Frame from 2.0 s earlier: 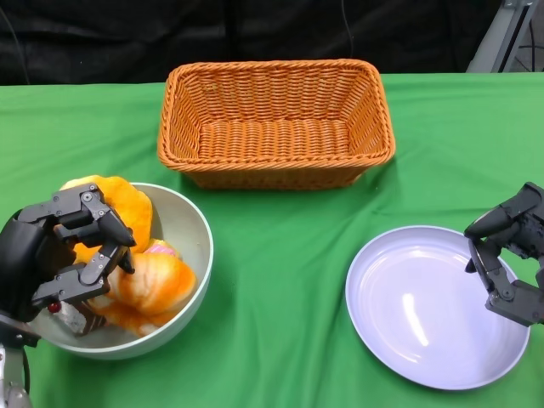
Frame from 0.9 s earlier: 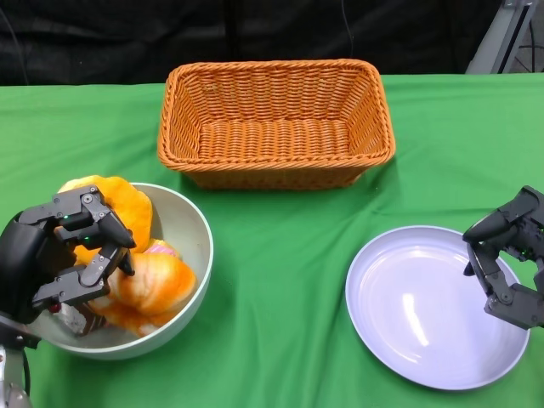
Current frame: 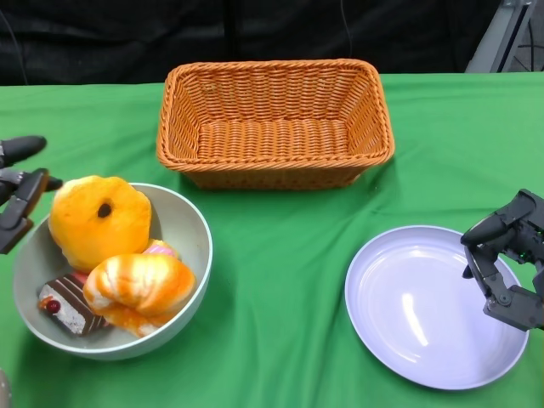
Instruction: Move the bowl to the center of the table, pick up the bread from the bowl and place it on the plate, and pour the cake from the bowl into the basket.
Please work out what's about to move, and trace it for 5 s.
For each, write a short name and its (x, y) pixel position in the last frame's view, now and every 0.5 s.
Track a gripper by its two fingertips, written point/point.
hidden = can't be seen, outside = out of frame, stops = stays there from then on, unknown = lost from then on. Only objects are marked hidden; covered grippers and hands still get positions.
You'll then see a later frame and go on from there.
pale green bowl: (113, 271) (113, 271) (113, 271) (120, 272) (128, 273) (150, 276) (186, 282) (227, 289) (254, 293) (265, 296) (270, 297)
orange and white striped bread ring: (139, 293) (139, 293) (139, 293) (148, 293) (157, 293) (181, 295) (220, 299) (262, 304) (289, 308) (300, 312) (305, 314)
golden yellow bagel: (100, 224) (100, 224) (100, 224) (104, 226) (108, 228) (124, 231) (155, 239) (191, 247) (215, 252) (226, 254) (232, 255)
chocolate and pink cake slice: (77, 303) (77, 303) (77, 303) (85, 305) (94, 308) (114, 312) (151, 320) (193, 328) (220, 334) (230, 336) (235, 337)
pink striped cake slice: (160, 269) (160, 269) (160, 269) (166, 269) (173, 269) (192, 272) (226, 277) (263, 283) (288, 288) (299, 291) (304, 292)
yellow cake slice: (144, 264) (144, 264) (144, 264) (150, 265) (155, 265) (173, 268) (204, 274) (240, 281) (263, 286) (272, 289) (277, 291)
left gripper: (45, 170)/(45, 142) (36, 190)/(22, 145) (30, 197)/(10, 168) (45, 197)/(31, 182) (63, 197)/(58, 195) (79, 196)/(81, 201) (109, 204)/(113, 209) (147, 217)/(150, 219) (168, 226)/(169, 216) (169, 229)/(166, 195) (162, 227)/(160, 186)
right gripper: (467, 247)/(461, 241) (467, 242)/(461, 236) (467, 238)/(461, 232) (466, 240)/(461, 234) (465, 242)/(459, 236) (462, 244)/(456, 238) (460, 246)/(454, 240) (459, 249)/(453, 243) (459, 251)/(451, 245) (458, 254)/(448, 248) (440, 265)/(425, 245)

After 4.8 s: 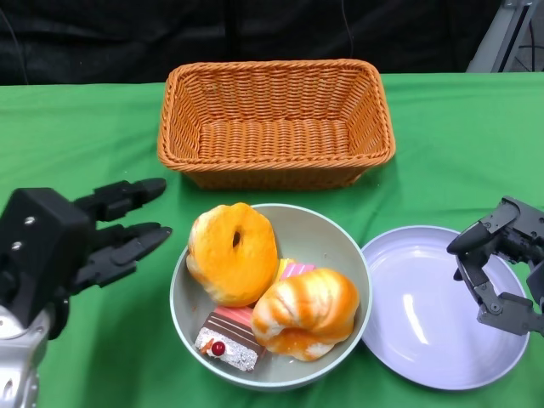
orange and white striped bread ring: (305, 314) (305, 314) (305, 314) (305, 314) (303, 315) (300, 316) (296, 318) (300, 313) (311, 281) (350, 261) (397, 256)
left gripper: (170, 230)/(165, 184) (154, 222)/(155, 189) (138, 214)/(145, 194) (122, 207)/(134, 199) (122, 207)/(134, 199) (122, 207)/(135, 199) (124, 206)/(137, 199) (127, 207)/(140, 200) (127, 207)/(140, 200) stops
right gripper: (458, 256)/(447, 250) (419, 276)/(400, 240) (380, 297)/(352, 229) (341, 317)/(304, 219) (329, 328)/(291, 244) (314, 337)/(275, 266) (297, 328)/(260, 273) (293, 302)/(261, 272) (312, 264)/(285, 237) (353, 237)/(331, 206) (397, 226)/(379, 192)

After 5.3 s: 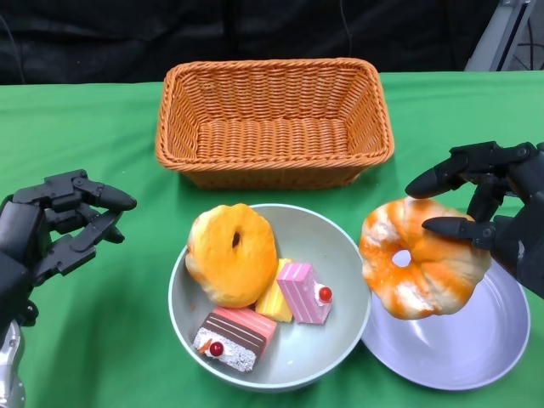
orange and white striped bread ring: (425, 258) (425, 271) (426, 285) (426, 296) stops
chocolate and pink cake slice: (235, 337) (235, 337) (235, 337) (235, 337) (235, 337) (235, 337) (235, 337) (235, 337) (234, 334) (233, 328) (233, 326)
left gripper: (122, 211)/(136, 204) (120, 212)/(135, 205) (118, 213)/(134, 206) (118, 214)/(134, 208) (122, 216)/(137, 209) (121, 215)/(136, 208) (118, 212)/(134, 205) (111, 207)/(127, 200) (104, 202)/(119, 194) stops
right gripper: (422, 224)/(406, 190) (431, 248)/(412, 214) (440, 272)/(418, 237) (436, 281)/(411, 238) (371, 264)/(342, 191) (302, 289)/(264, 207) (267, 302)/(227, 206) (255, 307)/(216, 201) (243, 306)/(202, 199) (241, 303)/(198, 196) (244, 299)/(201, 198)

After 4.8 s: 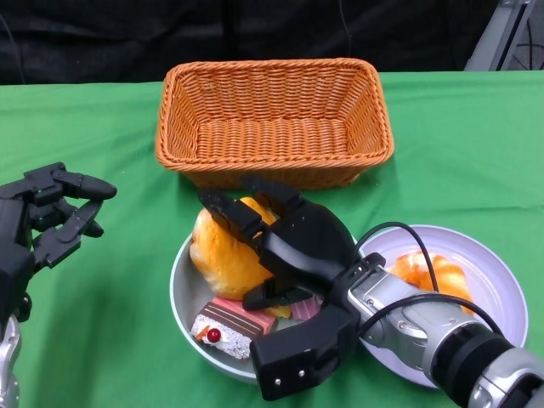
golden yellow bagel: (236, 248) (238, 247) (241, 244) (242, 244) (248, 242) (255, 238) stops
chocolate and pink cake slice: (232, 326) (233, 326) (235, 326) (236, 328) (234, 324) (232, 316) (230, 314) stops
pink striped cake slice: (304, 290) (307, 291) (311, 293) (312, 297) (313, 300) (313, 300) (311, 302) (308, 304) stops
yellow cake slice: (275, 288) (277, 288) (279, 289) (280, 291) (284, 292) stops
left gripper: (102, 200)/(116, 191) (102, 200)/(116, 191) (103, 200)/(117, 192) (103, 201)/(118, 192) (105, 202)/(120, 194) (105, 202)/(120, 194) (107, 203)/(122, 195) (110, 204)/(124, 195) (111, 205)/(126, 197) stops
right gripper: (243, 303)/(200, 195) (244, 292)/(203, 203) (246, 284)/(207, 205) (247, 282)/(209, 207) (252, 274)/(219, 203) (254, 262)/(231, 196) (254, 245)/(235, 190) (254, 229)/(240, 184) (254, 218)/(242, 180) (255, 206)/(243, 171) (256, 200)/(244, 167)

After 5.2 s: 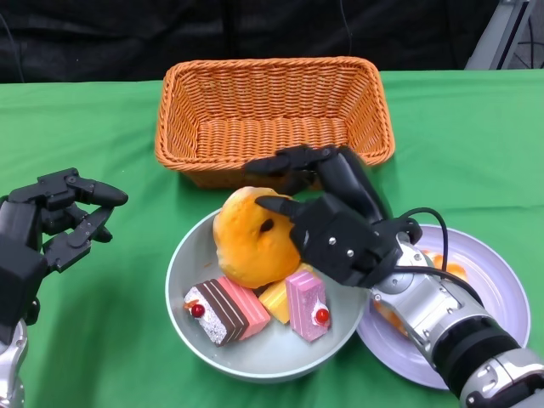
left gripper: (112, 207)/(128, 199) (115, 208)/(130, 201) (116, 208)/(131, 201) (116, 209)/(131, 202) (116, 210)/(131, 202) (118, 211)/(133, 203) (119, 211)/(134, 203) (121, 210)/(136, 203) (124, 210)/(139, 202) stops
right gripper: (255, 201)/(244, 167) (253, 222)/(234, 172) (251, 232)/(229, 171) (253, 229)/(232, 163) (253, 235)/(230, 168) (262, 252)/(234, 180) (272, 265)/(235, 192) (274, 247)/(233, 175) (271, 229)/(230, 157) (270, 222)/(233, 155) (271, 223)/(234, 158)

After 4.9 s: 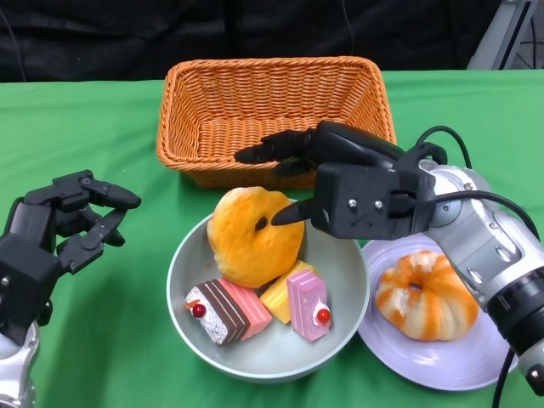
pale green bowl: (267, 291) (267, 291) (267, 291) (267, 291) (267, 295) (267, 304) (266, 308) stops
golden yellow bagel: (256, 237) (256, 237) (256, 237) (256, 237) (260, 240) (263, 246) (262, 250) stops
chocolate and pink cake slice: (228, 310) (228, 310) (228, 310) (228, 310) (228, 312) (226, 318) (225, 322) stops
pink striped cake slice: (308, 305) (308, 305) (308, 305) (308, 305) (308, 311) (307, 321) (306, 326) stops
yellow cake slice: (287, 292) (287, 292) (287, 292) (287, 292) (289, 297) (291, 305) (291, 309) stops
right gripper: (271, 222)/(235, 156) (270, 229)/(233, 166) (270, 232)/(233, 168) (269, 234)/(233, 169) (270, 222)/(241, 175) (266, 209)/(243, 178) (262, 212)/(238, 182) (260, 214)/(233, 181) (259, 217)/(229, 177) (258, 219)/(226, 177) (258, 222)/(228, 179)

